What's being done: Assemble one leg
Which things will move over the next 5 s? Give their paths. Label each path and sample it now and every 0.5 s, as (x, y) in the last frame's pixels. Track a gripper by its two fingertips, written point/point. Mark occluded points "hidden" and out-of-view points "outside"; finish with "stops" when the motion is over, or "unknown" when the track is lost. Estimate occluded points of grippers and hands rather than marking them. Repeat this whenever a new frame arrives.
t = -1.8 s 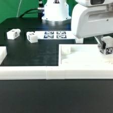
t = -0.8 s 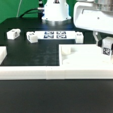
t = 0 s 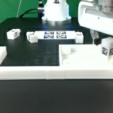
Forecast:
gripper: (99, 45)/outside (98, 47)/outside (100, 49)/outside (104, 49)/outside (105, 48)/outside (102, 48)/(112, 50) (102, 47)/(109, 51) (100, 46)/outside (99, 48)/outside (99, 49)/outside (99, 50)/outside

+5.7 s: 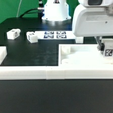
gripper: (103, 50)/outside (103, 49)/(112, 51) (104, 48)/(110, 51) (102, 46)/(112, 53) (101, 47)/outside (100, 49)/outside (101, 50)/outside (105, 50)/outside (104, 49)/outside (103, 49)/outside (103, 47)/(110, 51)

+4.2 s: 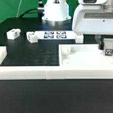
white tagged table leg: (108, 50) (108, 51) (108, 51) (109, 51) (108, 51) (108, 51) (108, 51) (108, 51) (105, 51) (103, 50) (101, 50)
white square tabletop: (85, 57) (85, 57) (85, 57) (85, 56) (85, 57) (85, 57) (85, 57) (85, 57) (84, 56) (82, 55) (81, 55)
gripper: (104, 49)/outside (103, 48)/(112, 51) (103, 47)/(109, 51) (104, 46)/(106, 51) (100, 45)/(110, 53) (97, 47)/outside (95, 49)/outside (96, 50)/outside (100, 50)/(111, 50) (98, 48)/(108, 51) (93, 47)/(103, 51)

